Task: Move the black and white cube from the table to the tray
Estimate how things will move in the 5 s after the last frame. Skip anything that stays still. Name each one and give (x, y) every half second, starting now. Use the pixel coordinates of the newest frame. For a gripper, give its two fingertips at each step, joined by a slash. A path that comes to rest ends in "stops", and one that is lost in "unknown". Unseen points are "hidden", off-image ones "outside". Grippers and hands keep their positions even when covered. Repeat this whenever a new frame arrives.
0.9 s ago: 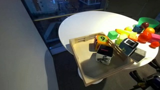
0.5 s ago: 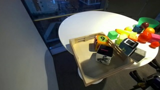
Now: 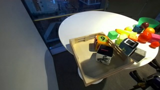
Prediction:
black, white and blue cube with number 4: (128, 47) (128, 47) (128, 47) (128, 47) (128, 47) (128, 47) (128, 47) (128, 47) (128, 47) (128, 43) (126, 37)
gripper: outside outside (155, 23)/(151, 30) (143, 29)/(141, 36) (139, 34)/(136, 42) (138, 37)/(135, 45) (136, 39)/(133, 46) (132, 41)/(129, 48) (130, 43)/(128, 47) (130, 40)/(129, 42) (129, 34)/(128, 35)

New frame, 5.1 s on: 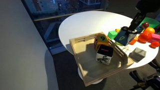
black, white and blue cube with number 4: (126, 36) (118, 34) (111, 36) (104, 38) (95, 40) (83, 40) (82, 46) (81, 46) stops
gripper: (128, 33)/(127, 35) (122, 31)/(121, 32) (112, 31)/(111, 32) (106, 33)/(102, 36) (109, 28)/(100, 35) (113, 26)/(103, 32) (121, 24)/(111, 30) (133, 19)/(122, 24) (148, 13)/(137, 18) outside/(153, 11) outside

